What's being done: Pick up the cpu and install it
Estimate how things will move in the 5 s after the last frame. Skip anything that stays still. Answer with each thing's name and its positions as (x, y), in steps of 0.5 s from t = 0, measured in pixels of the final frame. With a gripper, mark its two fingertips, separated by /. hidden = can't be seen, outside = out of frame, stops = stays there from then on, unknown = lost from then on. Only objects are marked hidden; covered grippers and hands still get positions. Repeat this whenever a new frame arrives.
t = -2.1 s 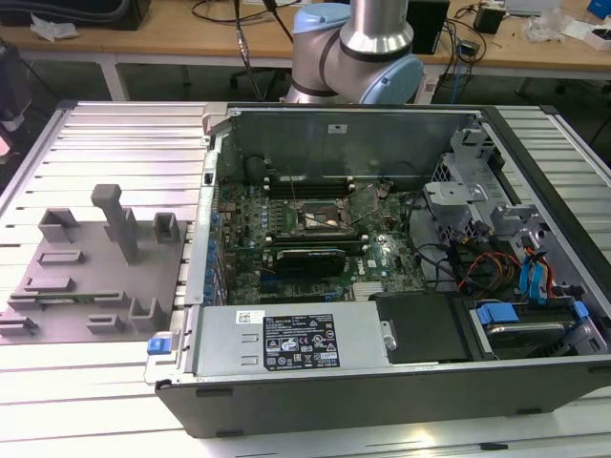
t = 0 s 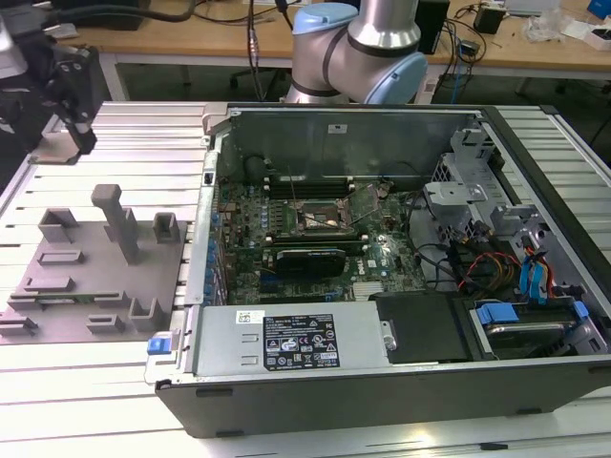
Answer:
square silver CPU: (55, 149) (73, 149) (94, 150) (120, 151) (140, 151) (164, 151) (190, 152) (215, 153) (247, 153) (268, 154) (285, 154)
gripper: (86, 151)/(41, 151) (107, 152)/(63, 151) (126, 152)/(82, 152) (149, 153)/(106, 152) (170, 153)/(127, 153) (189, 154)/(146, 153) (215, 154)/(172, 154) (242, 155)/(199, 155) (268, 156)/(226, 156) (289, 157)/(246, 157) (309, 158)/(267, 157)

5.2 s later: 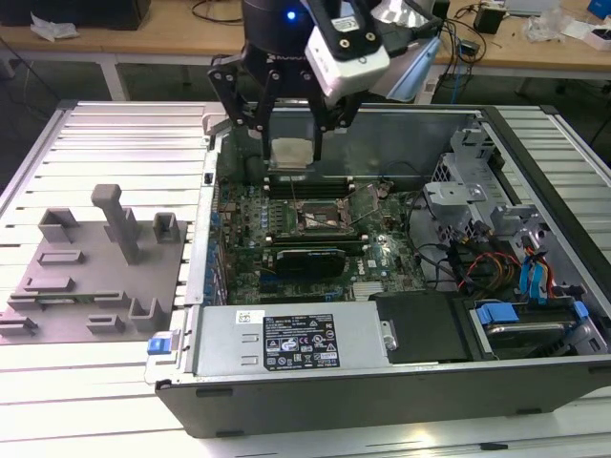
square silver CPU: (291, 155) (298, 160) (305, 165) (311, 171) (318, 176) (324, 179) (328, 181) (331, 181) (332, 178) stops
gripper: (314, 158)/(272, 157) (316, 159)/(273, 158) (322, 165)/(280, 164) (331, 171)/(291, 170) (339, 179)/(300, 179) (342, 183)/(304, 183) (347, 186)/(310, 185) (349, 184)/(313, 183) (347, 179)/(313, 178) stops

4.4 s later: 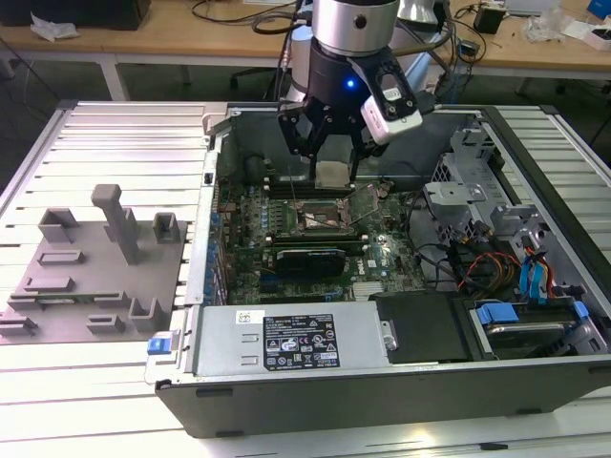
square silver CPU: (332, 176) (332, 175) (331, 174) (330, 174) (328, 175) (326, 176) (323, 179) stops
gripper: (348, 178)/(314, 177) (347, 177)/(314, 177) (347, 175)/(314, 176) (345, 176)/(313, 177) (342, 178)/(311, 179) (340, 178)/(309, 180) (336, 180)/(306, 182) stops

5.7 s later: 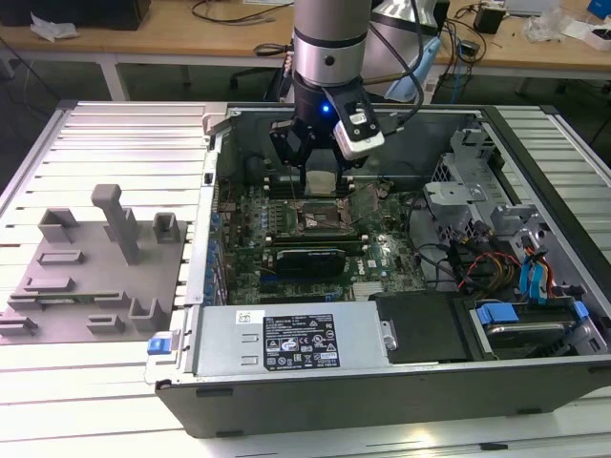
gripper: (335, 186)/(305, 184) (336, 188)/(306, 184) (336, 189)/(307, 183) (336, 191)/(308, 183) (336, 192)/(309, 182) (336, 193)/(309, 182) (335, 195)/(310, 182) (334, 196)/(311, 182) (334, 198)/(313, 182) stops

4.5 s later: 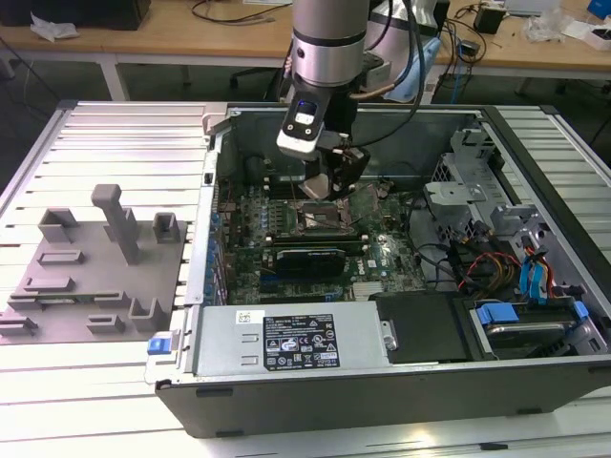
square silver CPU: (319, 187) (319, 188) (319, 189) (319, 189) (319, 190) (319, 190) (319, 195) (320, 198) (321, 200) stops
gripper: (332, 199)/(314, 182) (331, 201)/(315, 182) (329, 202)/(316, 183) (327, 203)/(318, 183) (325, 204)/(319, 184) (325, 204)/(319, 184) (326, 207)/(320, 187) (327, 213)/(321, 193) (328, 215)/(322, 195) (328, 216)/(323, 196) (330, 219)/(325, 199)

